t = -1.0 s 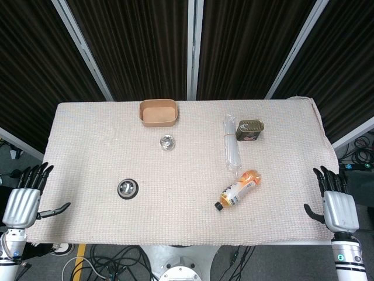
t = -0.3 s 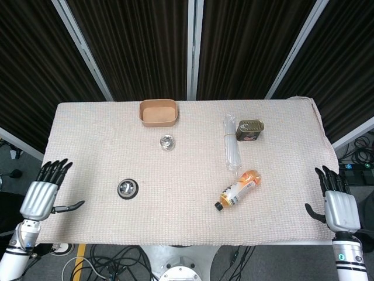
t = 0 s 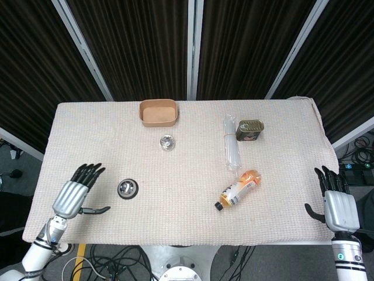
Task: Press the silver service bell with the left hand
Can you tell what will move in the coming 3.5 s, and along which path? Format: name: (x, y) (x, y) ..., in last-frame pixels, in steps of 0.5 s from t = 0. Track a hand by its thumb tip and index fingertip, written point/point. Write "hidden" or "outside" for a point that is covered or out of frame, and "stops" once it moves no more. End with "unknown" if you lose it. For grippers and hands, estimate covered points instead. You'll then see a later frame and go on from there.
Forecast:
left robot hand: (110, 208)/(105, 169) (133, 217)/(133, 181) (137, 221)/(138, 187) (137, 217)/(137, 183) (138, 215)/(137, 181) (138, 216)/(138, 181) (137, 218)/(137, 184) (127, 203)/(123, 166)

